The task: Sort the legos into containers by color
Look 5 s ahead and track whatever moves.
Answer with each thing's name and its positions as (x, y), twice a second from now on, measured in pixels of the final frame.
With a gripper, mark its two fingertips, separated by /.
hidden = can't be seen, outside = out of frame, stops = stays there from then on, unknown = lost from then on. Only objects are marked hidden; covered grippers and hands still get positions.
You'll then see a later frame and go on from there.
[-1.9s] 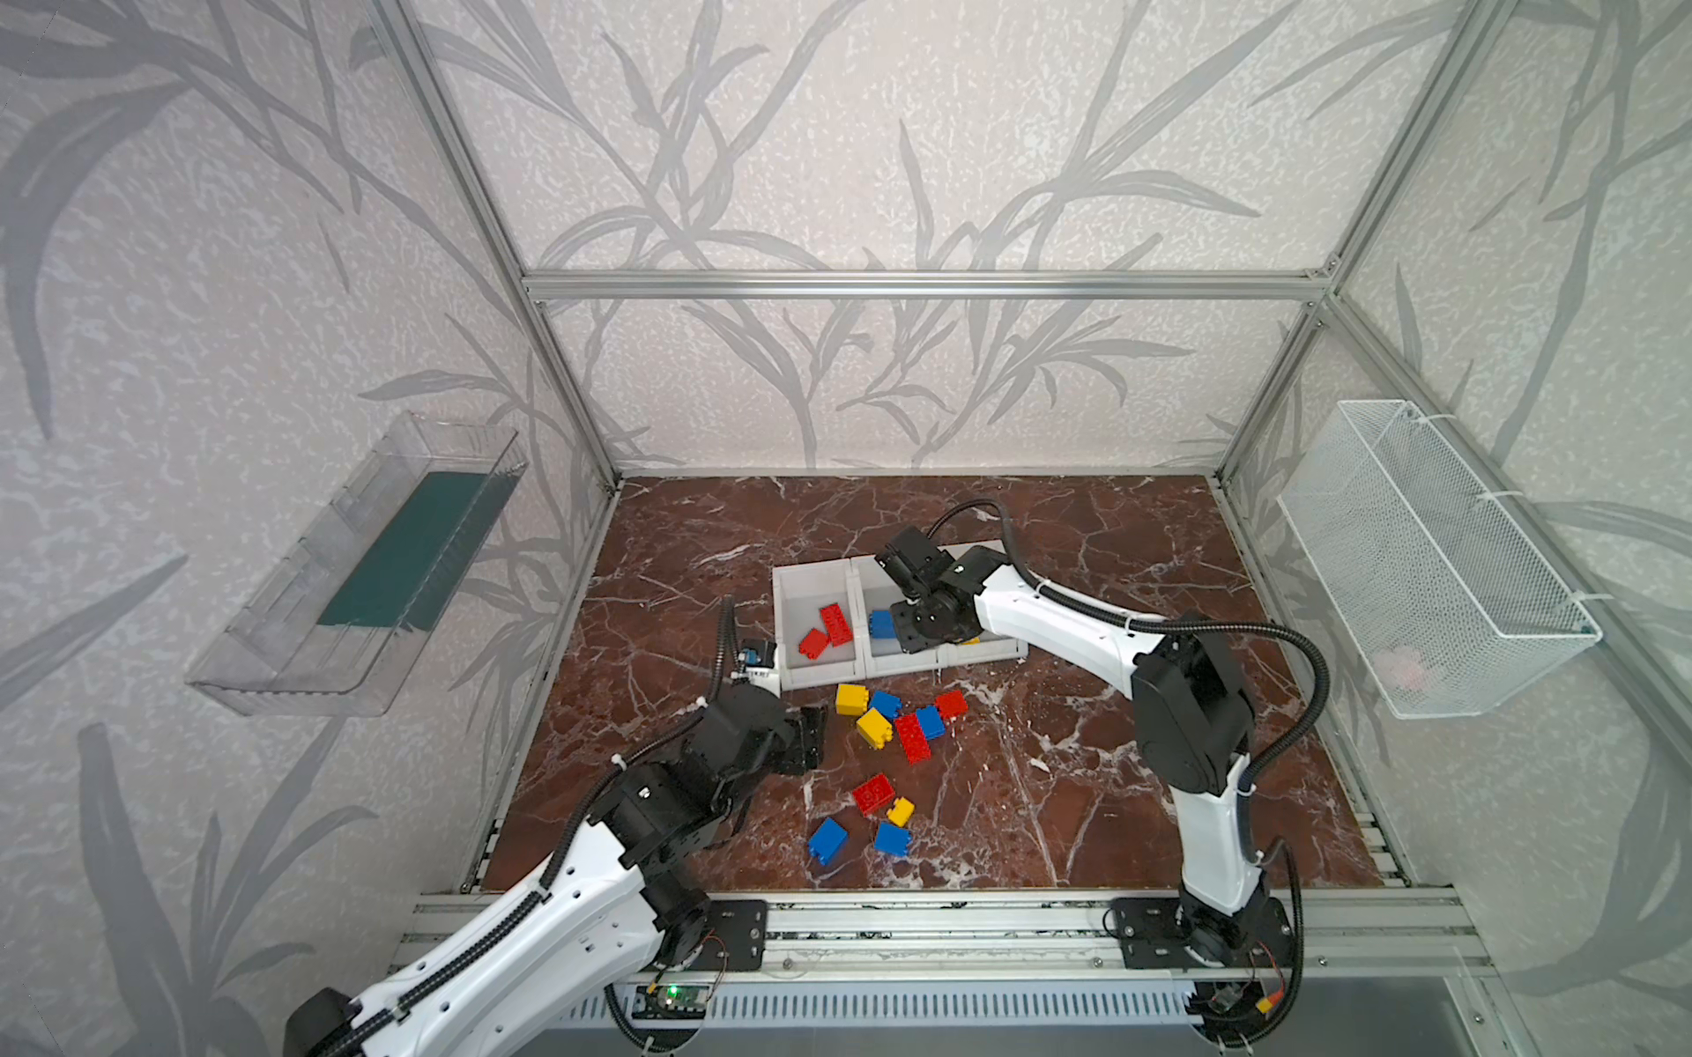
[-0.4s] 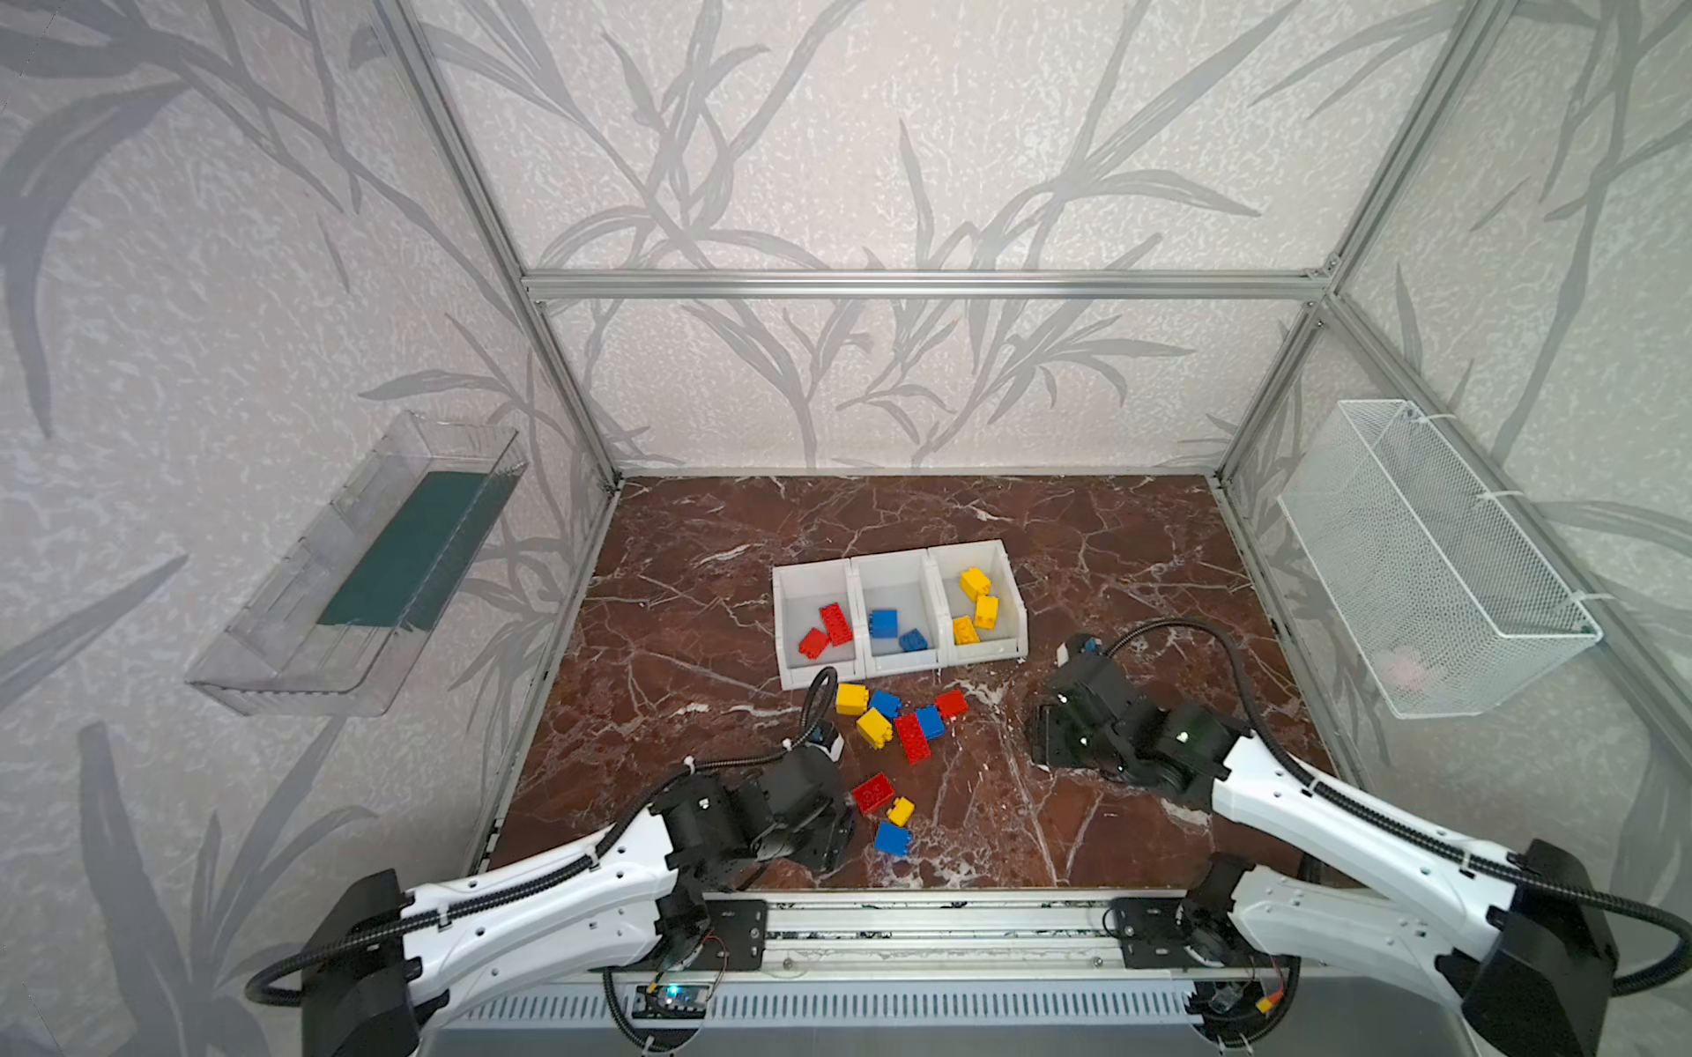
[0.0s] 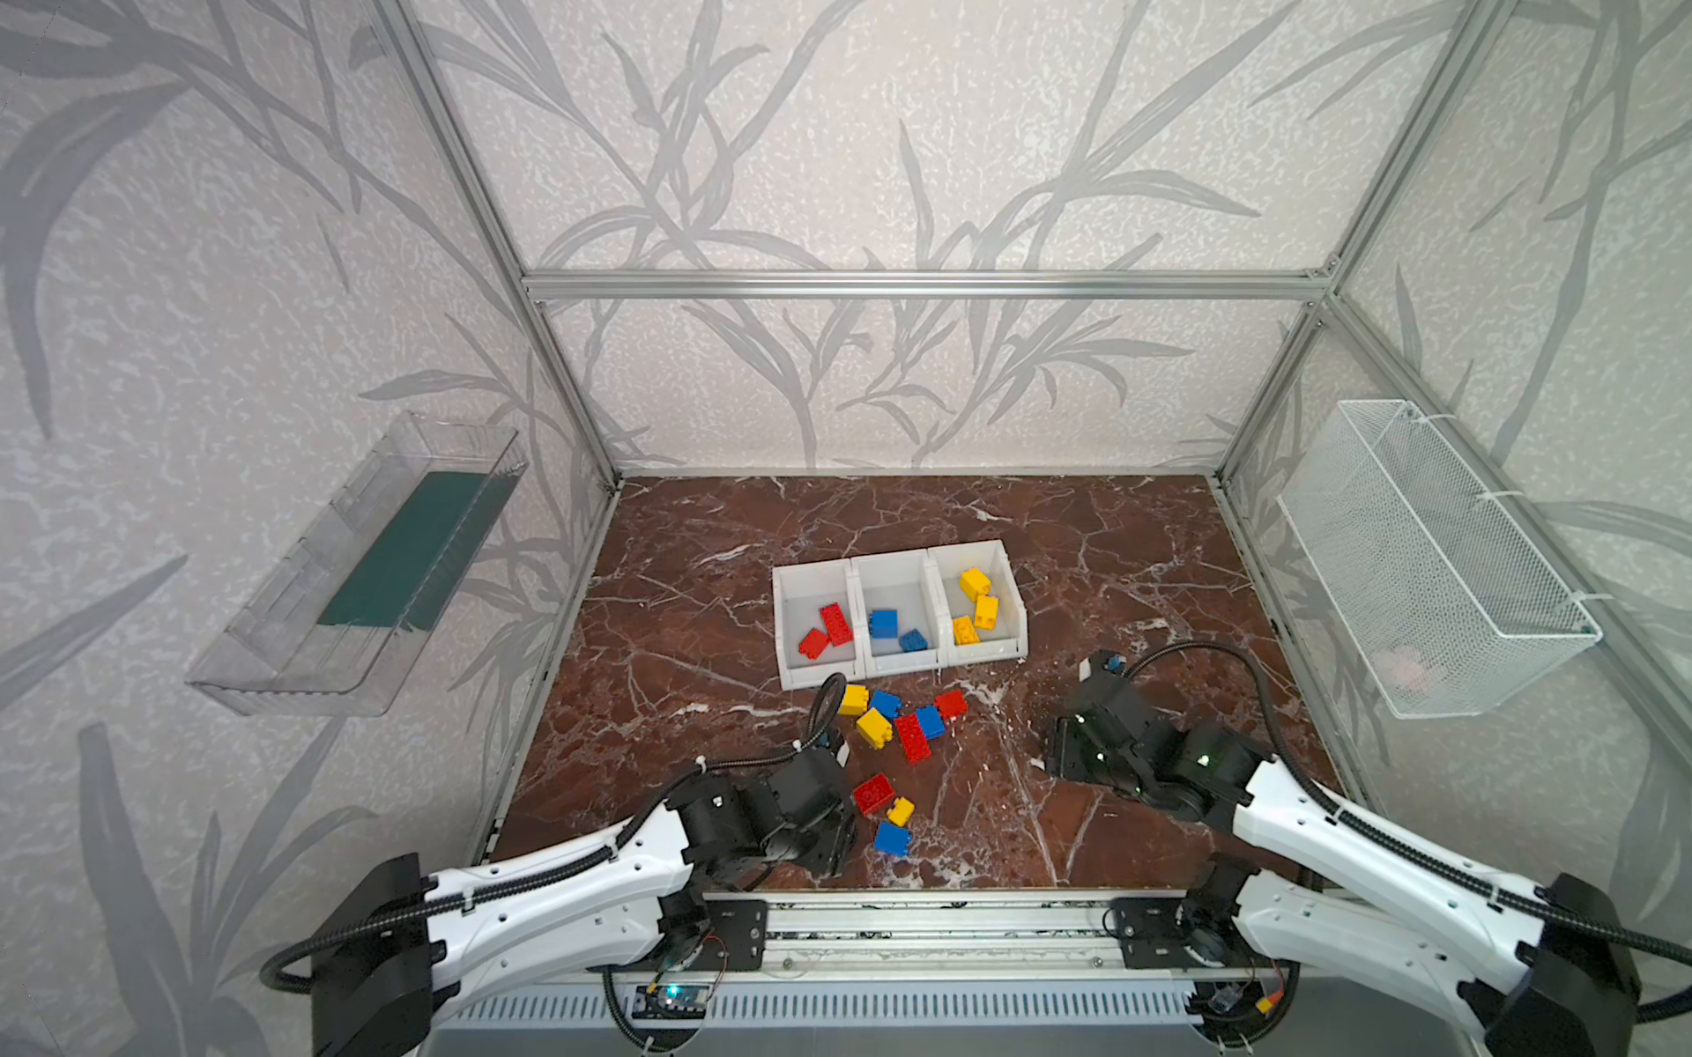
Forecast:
robot's left gripper: (813, 823)/(854, 839) (818, 837)/(847, 849) (833, 825)/(852, 833) (859, 754)/(879, 763) (886, 640)/(905, 645) (895, 613)/(917, 618) (880, 607)/(916, 614) (827, 622)/(868, 626) (794, 654)/(837, 655) (788, 661)/(830, 662) (784, 666)/(827, 667)
robot's right gripper: (1041, 740)/(1085, 748) (1054, 751)/(1098, 760) (1064, 758)/(1106, 768) (1066, 762)/(1108, 771) (1058, 749)/(1101, 756) (1059, 747)/(1102, 754) (1055, 743)/(1099, 749) (1012, 725)/(1056, 725) (918, 742)/(955, 732) (903, 757)/(933, 746) (901, 764)/(922, 756)

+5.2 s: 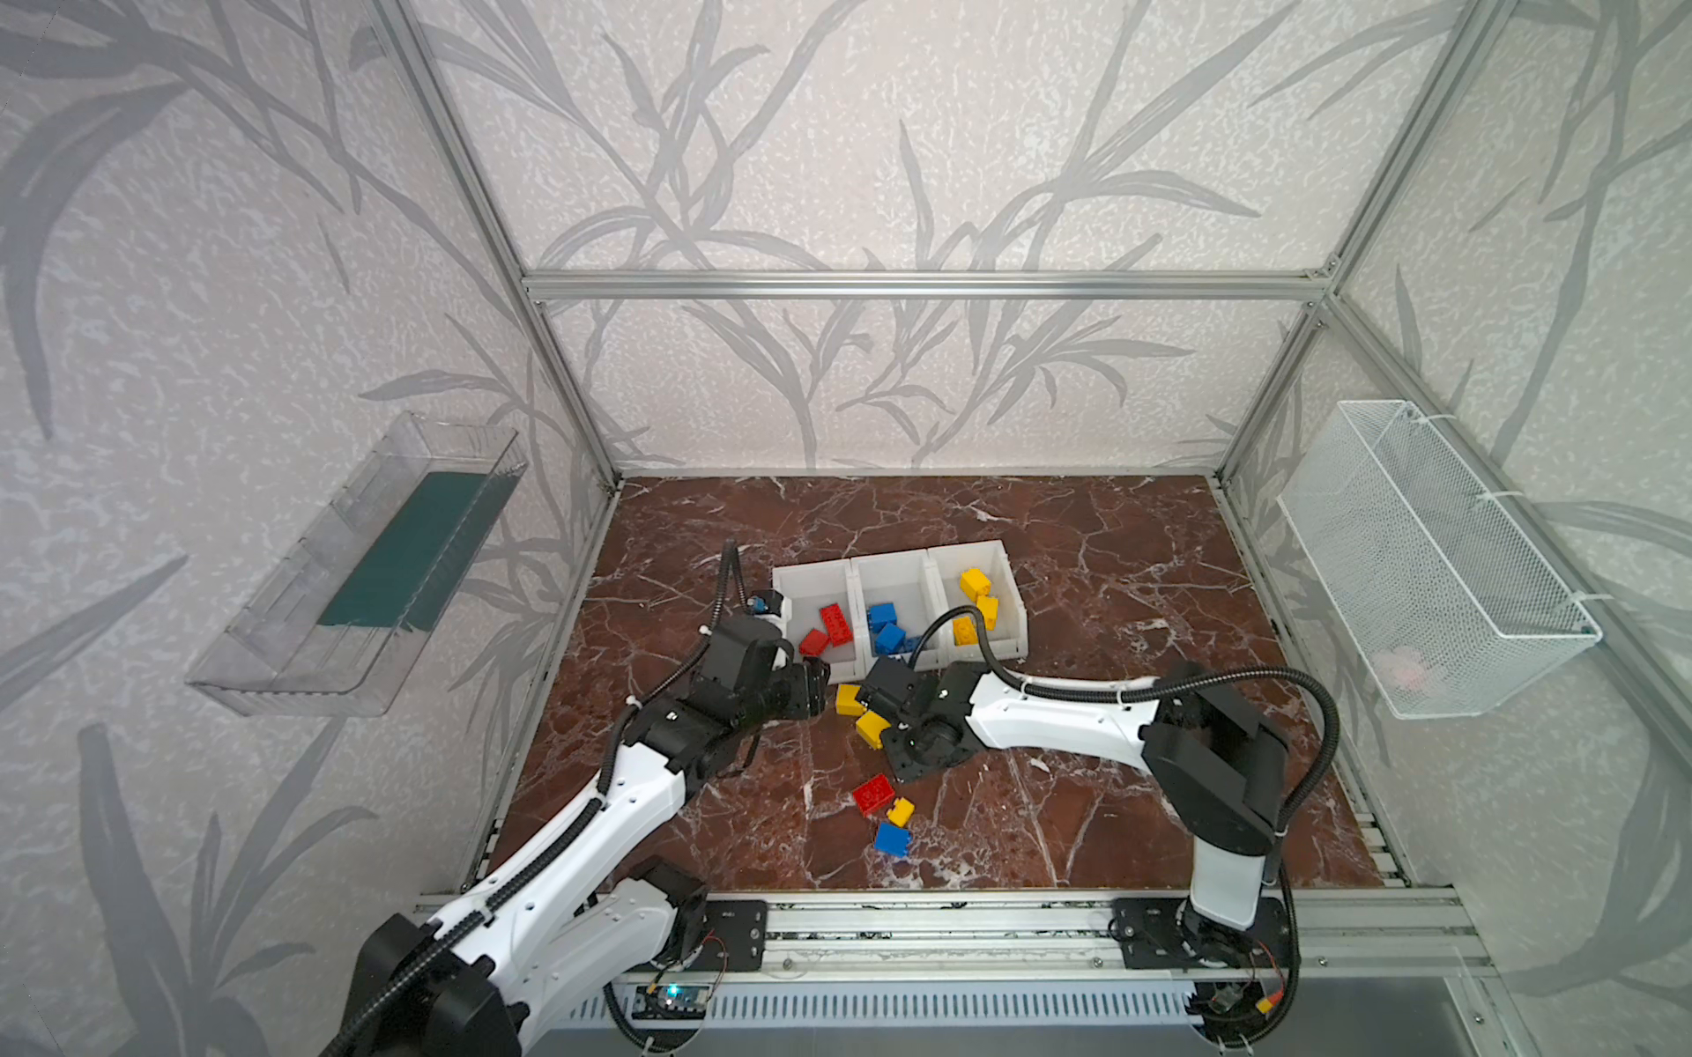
long red lego brick: hidden hidden (851, 645) (816, 631) (814, 645) (814, 645) hidden hidden (814, 645) stops
robot's left gripper: (783, 668)/(827, 669) (775, 686)/(818, 686) (760, 712)/(803, 707) (753, 725)/(794, 717) (753, 727)/(794, 719) (768, 732)/(808, 724) (811, 726)/(852, 726) (856, 709)/(895, 715) (875, 731)/(910, 742) (885, 730)/(909, 739) (929, 669)/(953, 680)
robot's right gripper: (901, 763)/(922, 755) (918, 761)/(939, 754) (866, 683)/(886, 674) (807, 627)/(828, 617) (804, 632)/(839, 614) (864, 650)/(901, 634) (975, 698)/(1017, 690) (1000, 705)/(1043, 703) (1005, 705)/(1048, 703) (1010, 708)/(1054, 708) (1041, 701)/(1086, 702)

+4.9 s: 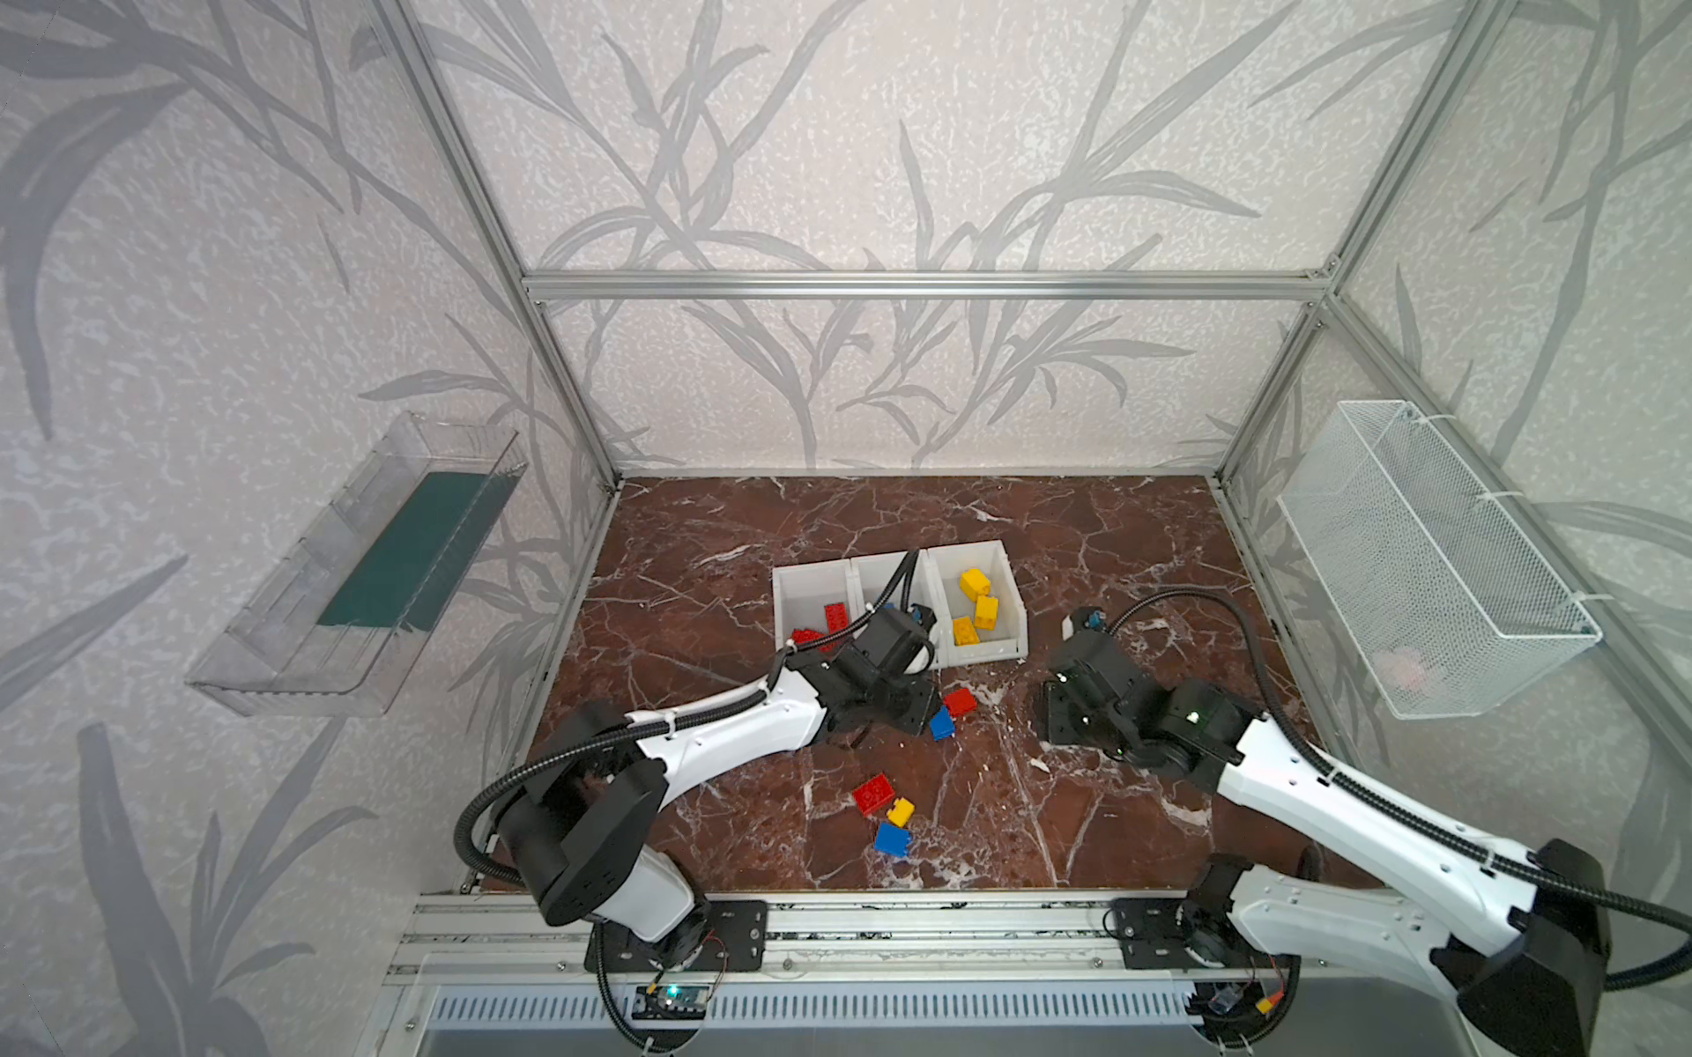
robot's left gripper: (914, 694)/(937, 704) (976, 602)/(999, 612) (960, 569)/(995, 584) (920, 580)/(958, 592) (838, 616)/(881, 626) (791, 674)/(835, 679) stops
robot's right gripper: (1035, 701)/(1079, 702) (1047, 710)/(1091, 712) (1049, 716)/(1094, 718) (1046, 720)/(1091, 720) (1005, 723)/(1048, 718) (938, 701)/(978, 692) (942, 695)/(981, 687) (943, 698)/(973, 692) (949, 701)/(974, 696) (958, 719)/(993, 712) (965, 720)/(989, 715)

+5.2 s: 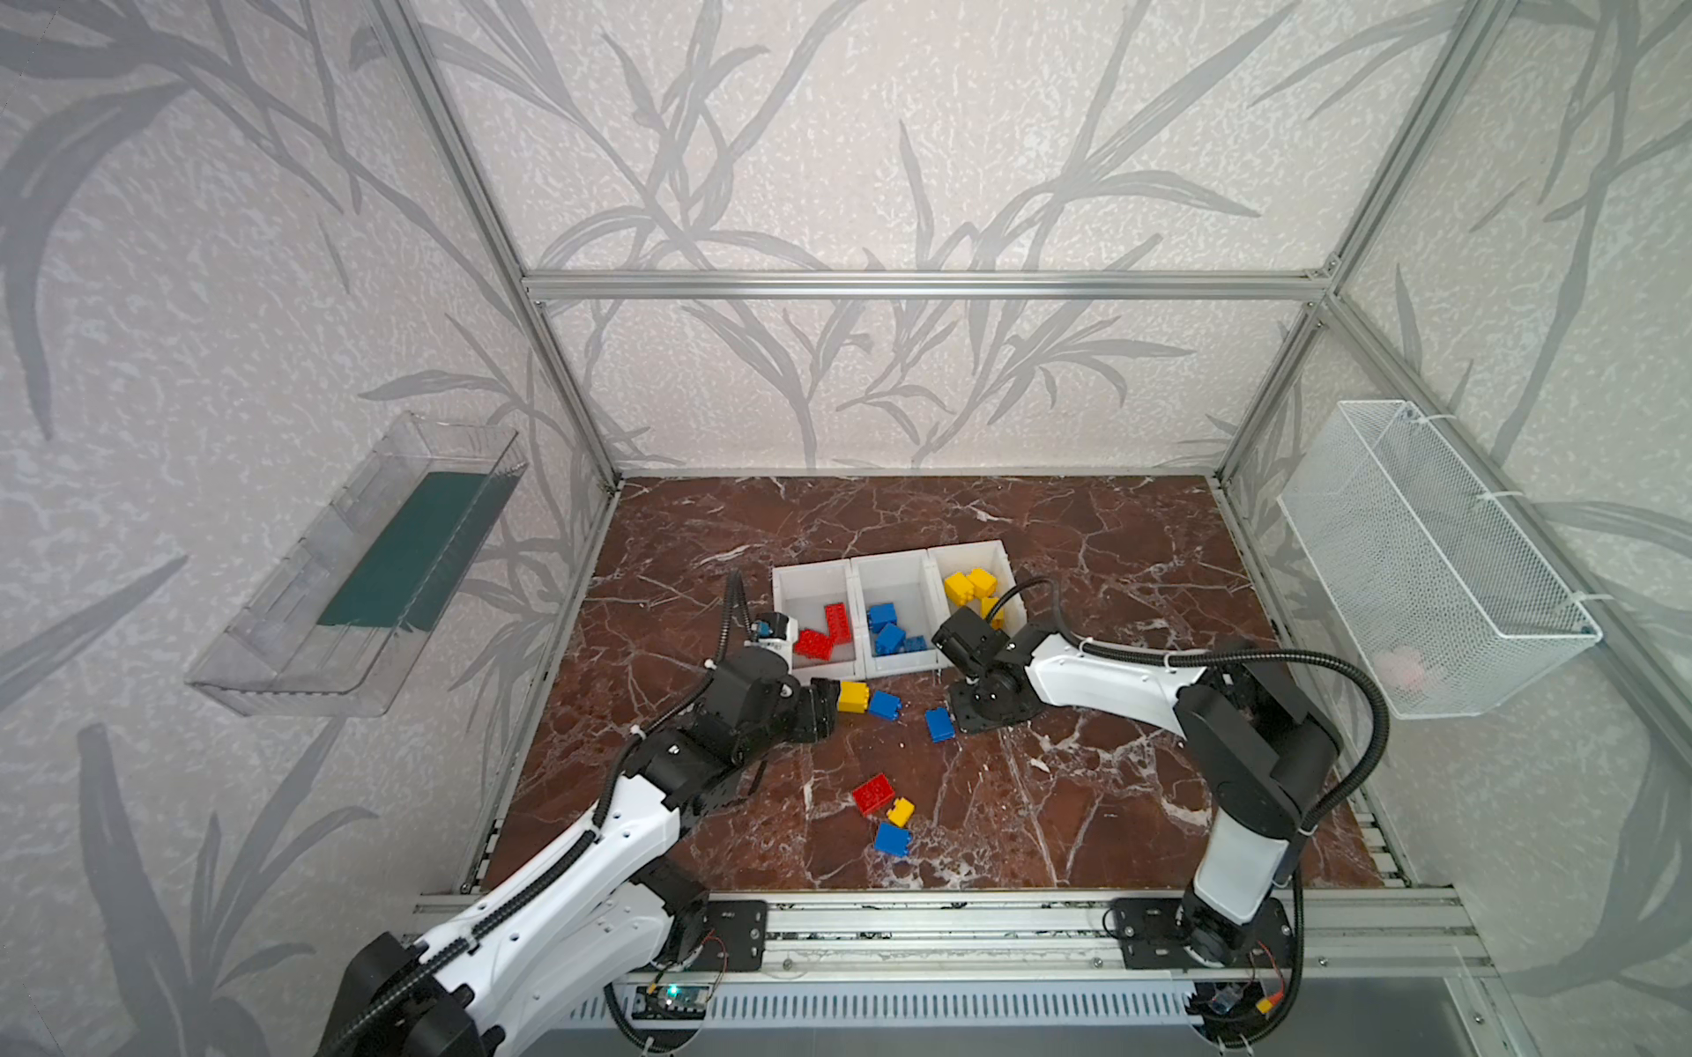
robot's left gripper: (793, 684)/(837, 686) (787, 689)/(831, 690) (766, 711)/(811, 708) (763, 721)/(807, 716) (796, 731)/(839, 731) (873, 728)/(915, 737) (923, 721)/(965, 730) (927, 726)/(968, 737) (942, 721)/(977, 737) (946, 722)/(966, 735) (943, 715)/(960, 727)
robot's right gripper: (966, 719)/(987, 715) (945, 679)/(965, 674) (840, 613)/(859, 607) (819, 625)/(852, 613) (889, 629)/(926, 617) (1037, 679)/(1078, 680) (1072, 707)/(1114, 712) (1078, 712)/(1120, 720) stops

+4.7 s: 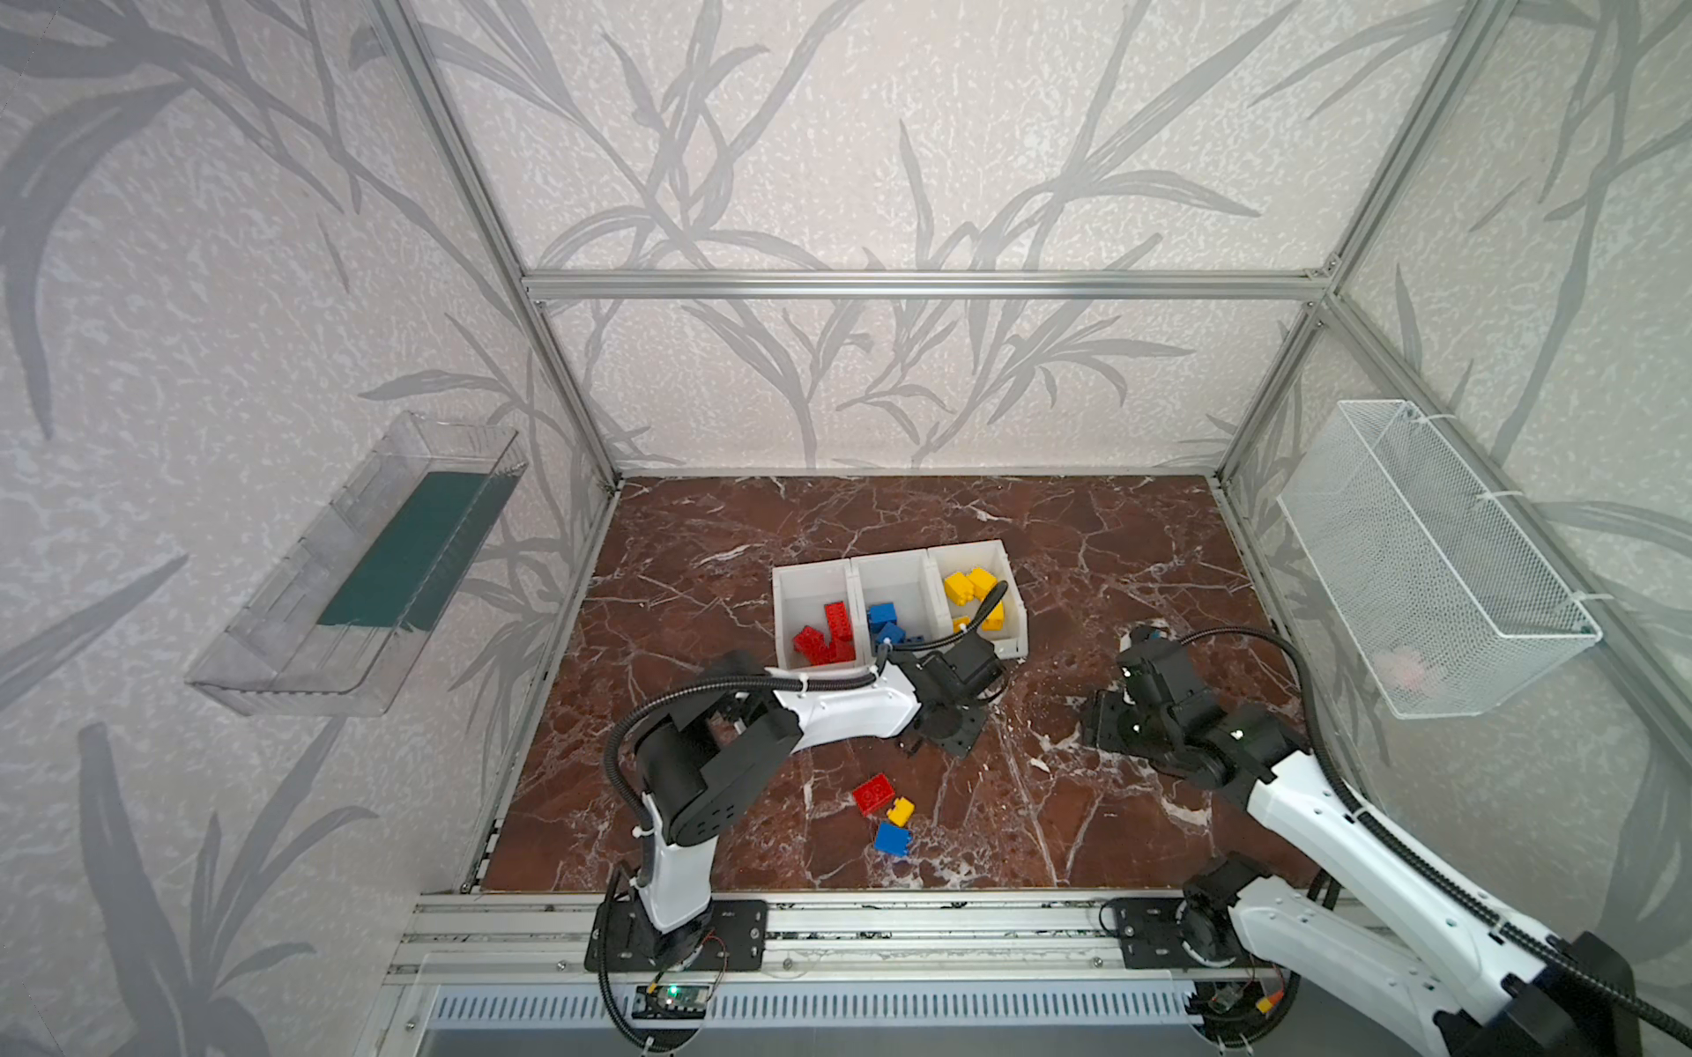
robot's left gripper: (947, 722)/(964, 733) (944, 676)/(961, 687) (899, 601)/(917, 608) (890, 593)/(924, 603) (817, 618)/(858, 624) (755, 660)/(800, 658) (733, 682)/(779, 676) (730, 687)/(776, 681) stops
robot's right gripper: (1081, 713)/(1123, 722) (1084, 717)/(1126, 726) (1084, 719)/(1126, 727) (1088, 726)/(1131, 734) (1049, 745)/(1090, 746) (924, 772)/(965, 755) (855, 807)/(897, 781) (851, 812)/(891, 786) (855, 808)/(884, 789) (841, 687)/(869, 671) (806, 610)/(834, 597)

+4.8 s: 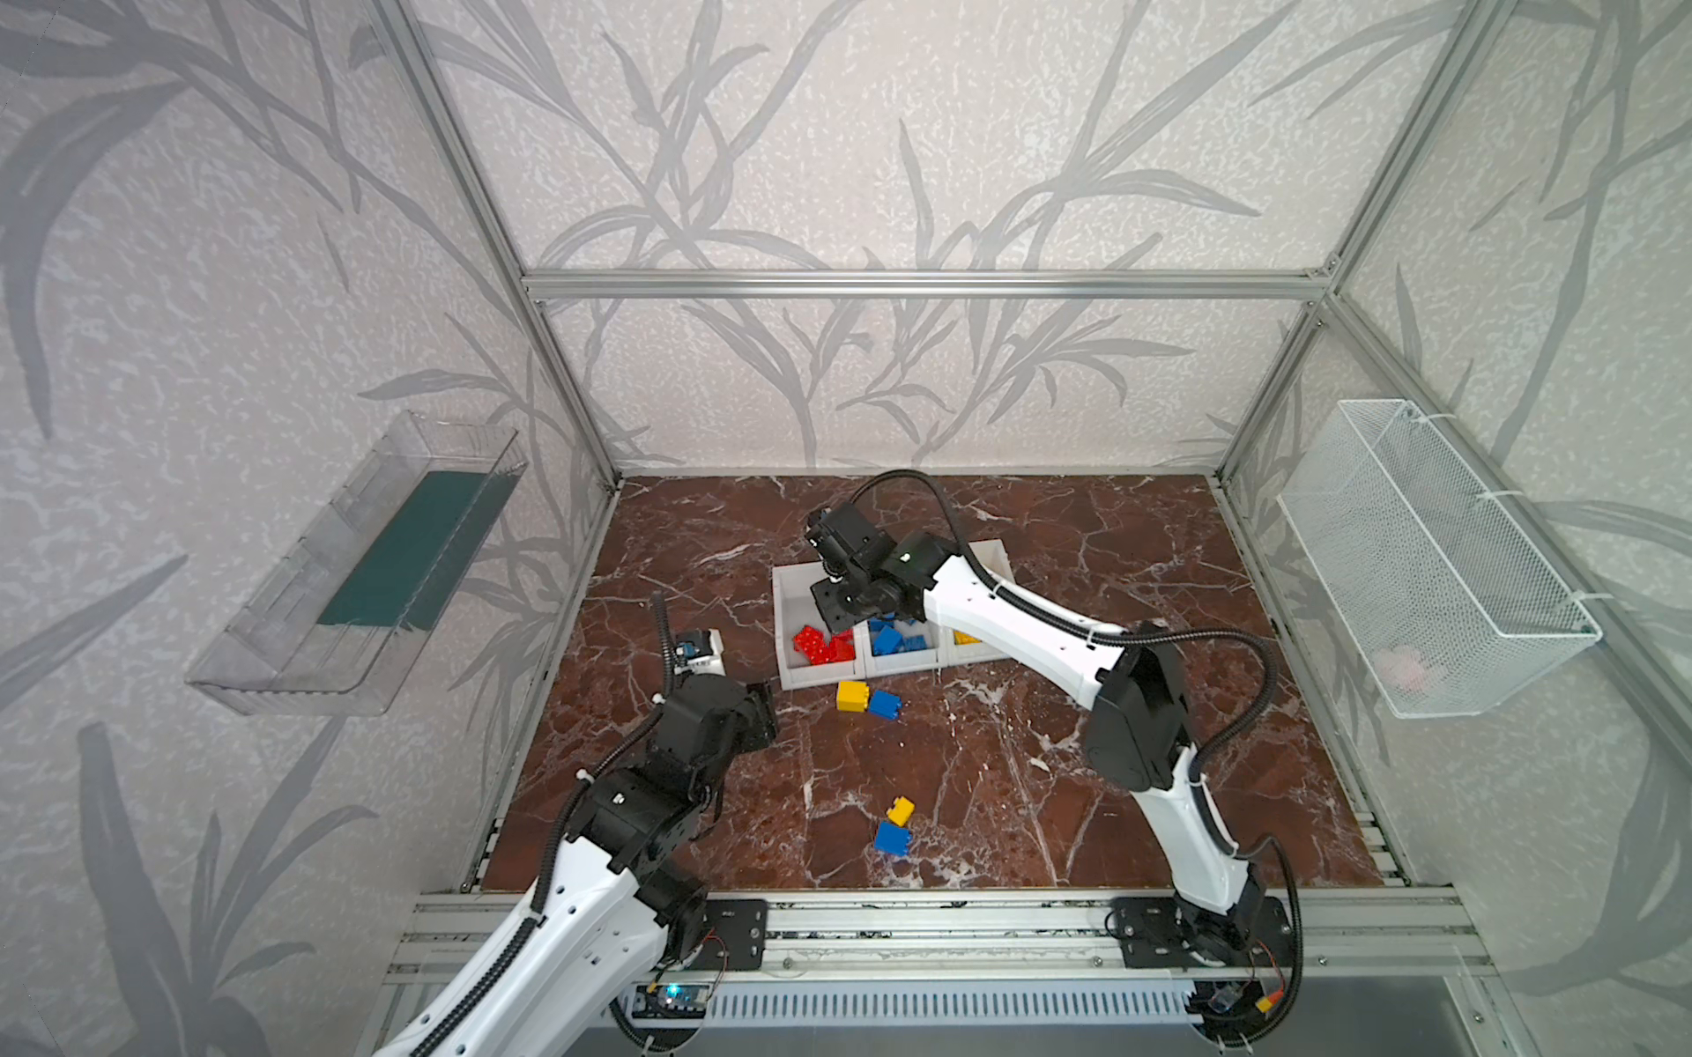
robot's left gripper: (722, 693)/(768, 683) (724, 699)/(769, 689) (726, 700)/(770, 690) (769, 710)/(815, 707) (802, 697)/(849, 699) (824, 690)/(871, 695) (835, 701)/(877, 707) (840, 697)/(870, 703) (848, 696)/(873, 701) (851, 700)/(876, 706) (889, 665)/(913, 672)
robot's right gripper: (819, 611)/(848, 597) (802, 621)/(838, 603) (803, 624)/(839, 605) (887, 650)/(927, 630) (1009, 706)/(1055, 700) (1025, 717)/(1071, 716) (1021, 720)/(1067, 719) (1026, 728)/(1071, 729) (1028, 729)/(1073, 730) (1028, 718)/(1073, 718) (1019, 707)/(1064, 706)

